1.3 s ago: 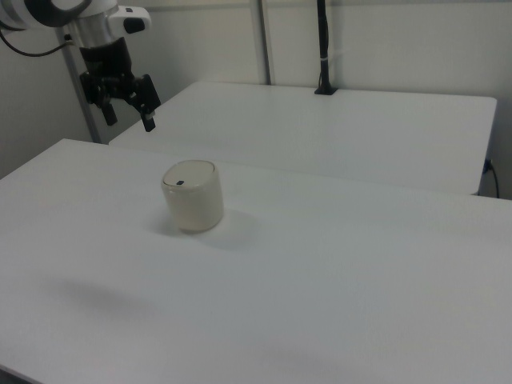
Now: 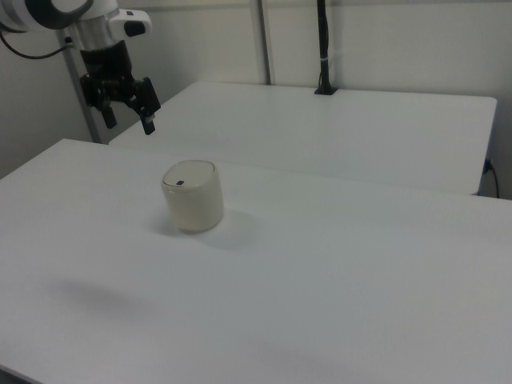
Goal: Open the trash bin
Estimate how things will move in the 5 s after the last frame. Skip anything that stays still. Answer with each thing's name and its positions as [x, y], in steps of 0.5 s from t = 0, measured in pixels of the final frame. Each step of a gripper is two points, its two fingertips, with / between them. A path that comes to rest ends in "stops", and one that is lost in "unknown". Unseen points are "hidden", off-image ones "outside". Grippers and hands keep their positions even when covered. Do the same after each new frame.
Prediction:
cream trash bin lid: [189, 174] [189, 174] [189, 174] [189, 174] [189, 174] [189, 174] [189, 174] [189, 174] [189, 173] [189, 168] [191, 157]
gripper: [150, 132]/[115, 126] [149, 132]/[115, 126] [148, 132]/[113, 127] [148, 132]/[113, 127] [147, 135]/[116, 130] [157, 132]/[145, 128] [168, 145]/[168, 144] [180, 167]/[179, 166] [182, 177]/[181, 177] [182, 162]/[180, 161] [173, 131]/[157, 123]

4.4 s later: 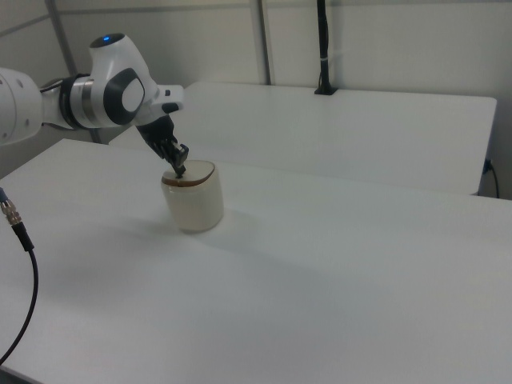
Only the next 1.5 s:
cream trash bin lid: [189, 170] [190, 160] [192, 150] [192, 147]
gripper: [182, 171]/[180, 170] [178, 137]/[165, 131] [150, 126]/[127, 115] [158, 134]/[127, 128]

